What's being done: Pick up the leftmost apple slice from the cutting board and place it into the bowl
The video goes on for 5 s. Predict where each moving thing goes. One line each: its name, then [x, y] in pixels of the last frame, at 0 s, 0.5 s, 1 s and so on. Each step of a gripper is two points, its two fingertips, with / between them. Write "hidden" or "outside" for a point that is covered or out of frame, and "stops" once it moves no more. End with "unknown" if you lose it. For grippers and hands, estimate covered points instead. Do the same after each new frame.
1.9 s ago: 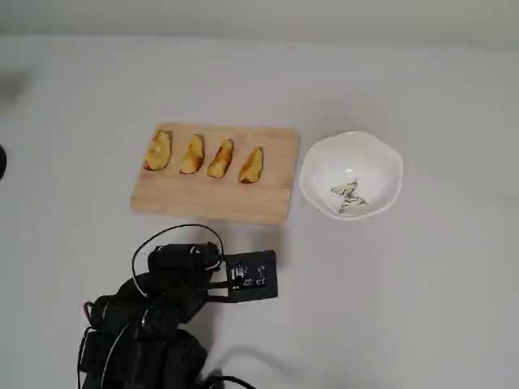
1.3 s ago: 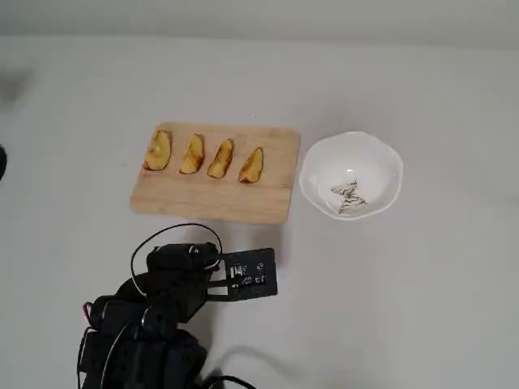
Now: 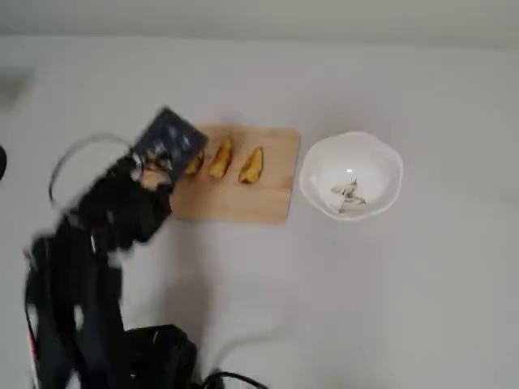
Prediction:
apple slice: [158, 151] [158, 151] [158, 151] [152, 146] [186, 146] [284, 153] [362, 163] [366, 182] stops
black robot gripper: [168, 190]/[149, 183] [169, 177]/[149, 170] [169, 164]/[148, 157] [158, 157]/[142, 150] [187, 156]/[178, 148] [280, 162]/[279, 151] [354, 167]/[360, 152] [351, 166]/[362, 143] outside outside outside

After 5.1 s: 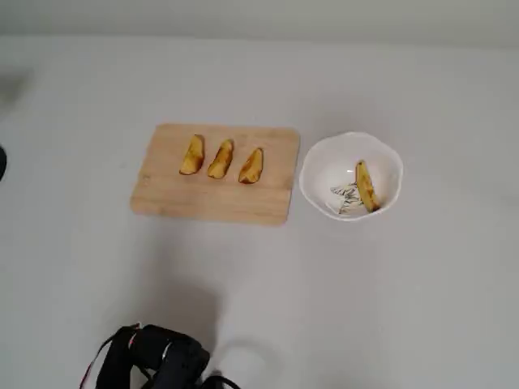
black robot gripper: outside [149, 165]/[139, 161] [216, 205]/[208, 204] [227, 219]/[219, 216] [229, 218]/[221, 215] [231, 225]/[223, 222] stops

